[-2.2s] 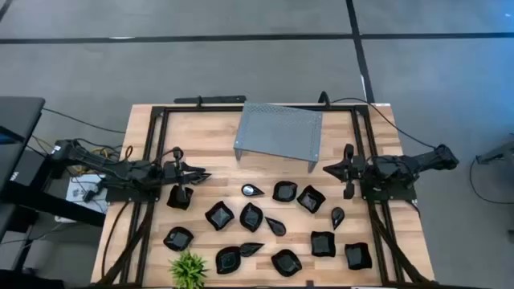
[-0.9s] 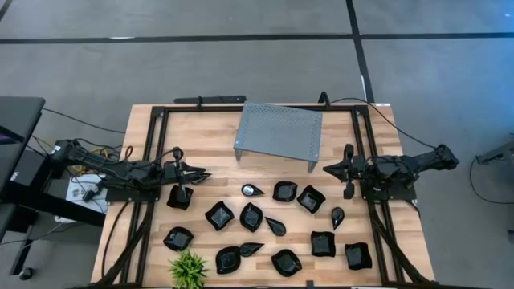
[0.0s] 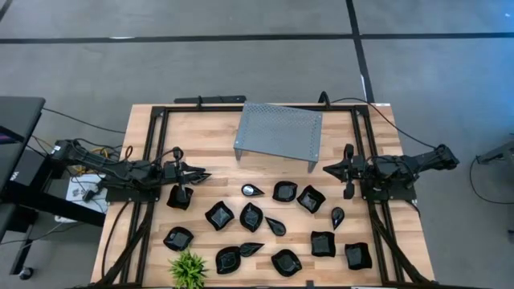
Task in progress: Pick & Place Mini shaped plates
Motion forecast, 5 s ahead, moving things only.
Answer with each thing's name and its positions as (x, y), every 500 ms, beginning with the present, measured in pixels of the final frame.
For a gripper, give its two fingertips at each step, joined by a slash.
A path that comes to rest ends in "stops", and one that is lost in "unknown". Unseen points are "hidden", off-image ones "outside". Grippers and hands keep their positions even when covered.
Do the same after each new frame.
robot's left gripper: (206, 170)/(206, 171) (206, 167)/(206, 168) (206, 166)/(206, 167) (206, 166)/(206, 167) (204, 164)/(204, 164) (202, 154)/(203, 158) (223, 177)/(224, 184) (244, 207)/(242, 215) (250, 224)/(247, 231) (247, 223)/(244, 230) (249, 218)/(249, 219)
robot's right gripper: (322, 169)/(322, 168) (322, 169)/(322, 168) (322, 168)/(322, 168) (323, 166)/(323, 166) (328, 154)/(328, 154) (329, 151)/(329, 149) (307, 162)/(308, 155) (299, 164)/(299, 157) (300, 160)/(300, 153) stops

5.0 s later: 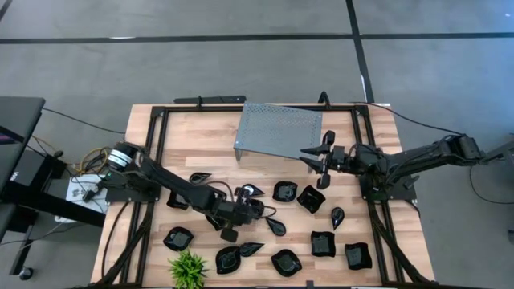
black leaf-shaped dish: (253, 210) (247, 165) (248, 123) stops
black leaf-shaped dish: (285, 191) (285, 191) (285, 191) (285, 191) (285, 191) (285, 191) (285, 191) (284, 193) (281, 190) (276, 186) (270, 153)
robot's left gripper: (250, 218)/(250, 218) (243, 173)/(243, 173) (246, 133)/(246, 133) (249, 133)/(249, 134) (255, 148)/(254, 154) (248, 200)/(246, 207) (245, 193)/(245, 200) (247, 188)/(248, 195) (248, 188)/(248, 195) (248, 189)/(249, 195) (246, 182)/(247, 189)
robot's right gripper: (299, 157)/(300, 150) (296, 158)/(297, 152) (282, 163)/(283, 156) (279, 163)/(280, 156) (280, 167)/(281, 160) (283, 184)/(282, 177) (284, 204)/(283, 198) (287, 207)/(286, 201) (281, 200)/(281, 200) (278, 196)/(277, 196) (274, 166)/(274, 166)

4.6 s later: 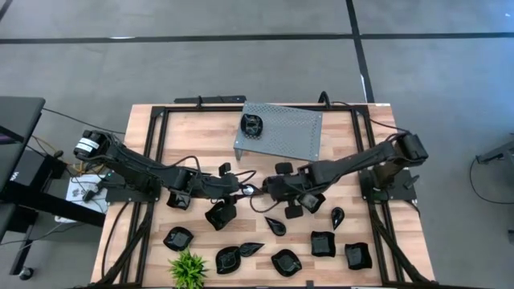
black leaf-shaped dish: (275, 185) (268, 144) (256, 125) stops
robot's left gripper: (248, 189)/(249, 195) (244, 179)/(245, 186) (243, 177)/(244, 184) (243, 177)/(244, 184) (243, 177)/(244, 184) (243, 177)/(244, 184) (254, 186)/(255, 193) (256, 174)/(257, 181) stops
robot's right gripper: (276, 193)/(276, 193) (269, 154)/(269, 154) (254, 124)/(254, 124) (252, 126)/(252, 126) (251, 127)/(253, 125) (274, 133)/(275, 129) (299, 174)/(299, 171) (289, 209)/(288, 206) (274, 224)/(273, 221) (274, 223)/(274, 220) (275, 220)/(275, 219)

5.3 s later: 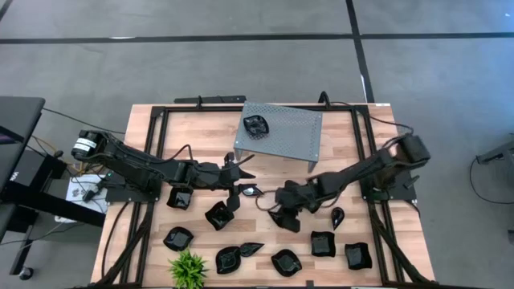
black teardrop dish: (278, 218) (302, 153) (308, 132) stops
black teardrop dish: hidden hidden hidden hidden hidden hidden (199, 177) (199, 177) (200, 177) (205, 173) (226, 169)
robot's left gripper: (256, 178)/(256, 185) (256, 177)/(257, 184) (256, 174)/(257, 181) (256, 174)/(257, 181) (256, 175)/(257, 182) (241, 176)/(242, 182) (194, 164)/(196, 170) (199, 163)/(200, 167) (200, 169)/(201, 175) (202, 171)/(202, 171) (224, 165)/(224, 165)
robot's right gripper: (277, 214)/(277, 214) (302, 150)/(302, 150) (308, 129)/(308, 129) (309, 129)/(310, 128) (304, 128)/(306, 124) (307, 170)/(307, 164) (305, 184)/(305, 178) (295, 189)/(294, 184) (295, 189)/(294, 184) (295, 189)/(294, 184) (286, 183)/(285, 177)

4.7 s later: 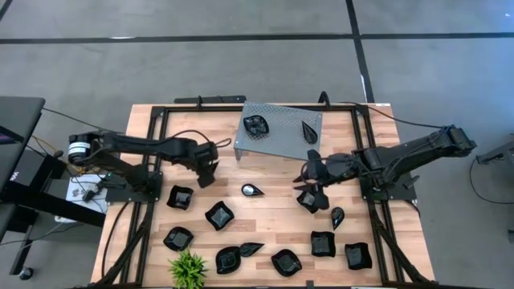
black teardrop dish: (209, 170) (238, 168) (243, 160) (245, 162) (247, 163) (248, 163) (250, 163) (263, 161) (291, 156) (316, 152) (310, 143)
robot's left gripper: (207, 167)/(207, 167) (235, 166)/(235, 166) (240, 158)/(240, 158) (244, 161)/(244, 162) (244, 162)/(244, 162) (244, 161)/(245, 162) (243, 160)/(246, 162) (239, 152)/(241, 155) stops
robot's right gripper: (294, 189)/(293, 183) (276, 186)/(275, 180) (249, 192)/(247, 184) (243, 176)/(240, 171) (246, 168)/(244, 166) (245, 168)/(245, 167) (247, 167)/(246, 166) (251, 173)/(250, 172) (288, 162)/(288, 161) (313, 158)/(313, 156) (306, 147)/(306, 145)

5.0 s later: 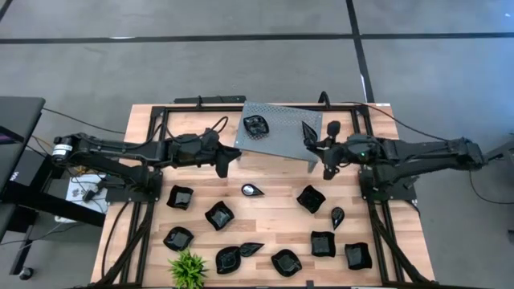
black teardrop dish: (310, 143) (308, 135) (306, 132) (305, 132) (306, 133) (306, 134) (303, 137) (301, 140) (299, 141) hidden hidden
robot's right gripper: (306, 147)/(306, 145) (302, 138)/(302, 136) (299, 136)/(299, 134) (297, 138)/(297, 136) (299, 134)/(299, 131) (301, 136)/(300, 132) (301, 140)/(301, 135) (293, 151)/(294, 143) (288, 148)/(290, 139) (288, 144)/(290, 137) (294, 140)/(296, 135)

